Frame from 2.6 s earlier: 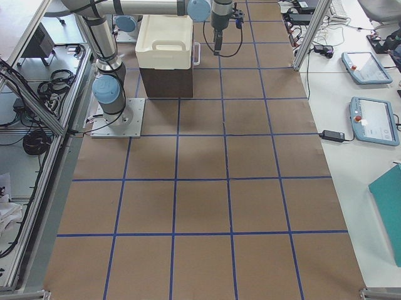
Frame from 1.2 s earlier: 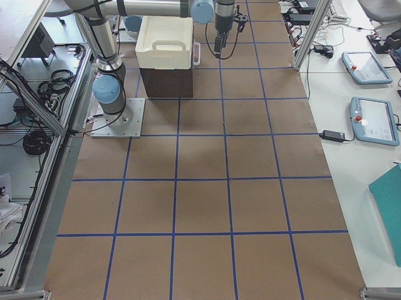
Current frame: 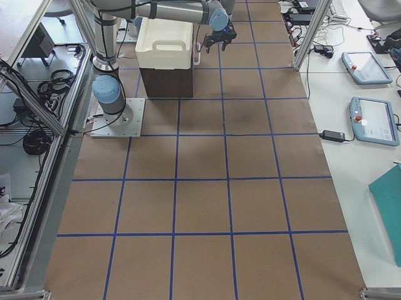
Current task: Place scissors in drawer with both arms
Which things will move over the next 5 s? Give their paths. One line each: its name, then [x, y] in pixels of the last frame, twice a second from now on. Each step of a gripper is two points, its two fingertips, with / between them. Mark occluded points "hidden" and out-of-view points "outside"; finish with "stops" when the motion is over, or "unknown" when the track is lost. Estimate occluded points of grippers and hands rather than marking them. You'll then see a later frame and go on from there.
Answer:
robot's left gripper: [236, 1]/[224, 2] [233, 8]/[222, 7] [230, 9]/[219, 8] [230, 10]/[219, 9] [229, 10]/[218, 10] [228, 10]/[218, 10] [227, 11]/[218, 10] [225, 12]/[219, 12] [224, 12]/[220, 12] [225, 10]/[221, 10] [227, 4]/[223, 4]
robot's right gripper: [222, 51]/[208, 53] [221, 54]/[206, 53] [218, 55]/[203, 52] [217, 56]/[202, 53] [216, 56]/[201, 51] [213, 57]/[199, 52] [212, 59]/[198, 54] [211, 60]/[198, 55] [210, 61]/[196, 56] [211, 62]/[197, 57] [216, 60]/[203, 56]

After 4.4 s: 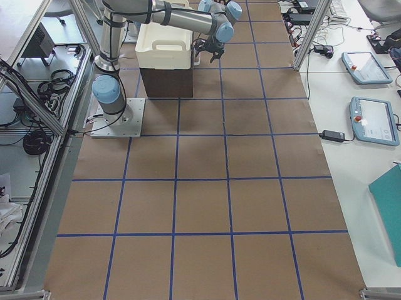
wooden drawer with white handle: [177, 58] [182, 57] [186, 57] [191, 57] [195, 57] [199, 57] [202, 57] [205, 58] [207, 58] stops
robot's left gripper: [225, 10]/[221, 10] [227, 6]/[223, 6] outside outside outside outside outside outside stops
robot's right gripper: [210, 62]/[196, 56] [216, 60]/[202, 56] [220, 59]/[206, 56] [225, 58]/[211, 56] [229, 58]/[215, 56] [234, 60]/[220, 58] [237, 60]/[223, 59] [240, 60]/[225, 59] [242, 61]/[228, 60] stops

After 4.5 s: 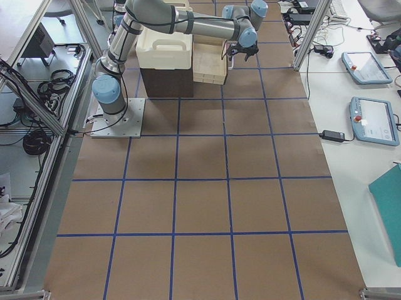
orange-handled scissors: hidden hidden hidden hidden hidden [215, 27] [213, 34] [212, 42] [211, 49] [209, 53] [209, 53]
robot's left gripper: outside outside outside outside [216, 14]/[211, 13] [218, 26]/[213, 26] [218, 34]/[213, 33] [215, 42]/[210, 42] [214, 47]/[209, 47] [212, 52]/[207, 51] [212, 53]/[207, 53]
robot's right gripper: [245, 61]/[230, 60] [245, 60]/[231, 60] [245, 53]/[230, 53] [244, 42]/[231, 47] [241, 44]/[230, 52] [234, 41]/[229, 51] [231, 34]/[229, 46] [230, 31]/[230, 44] [231, 31]/[231, 44] [230, 33]/[231, 46] [228, 35]/[229, 48]

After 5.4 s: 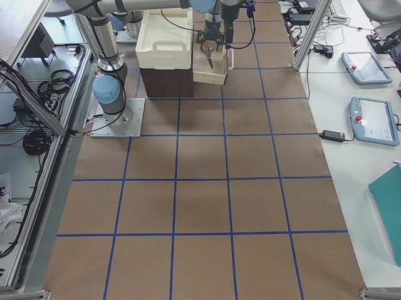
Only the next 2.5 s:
robot's left gripper: [216, 50]/[204, 49] [225, 25]/[209, 27] outside/[215, 2] outside outside outside

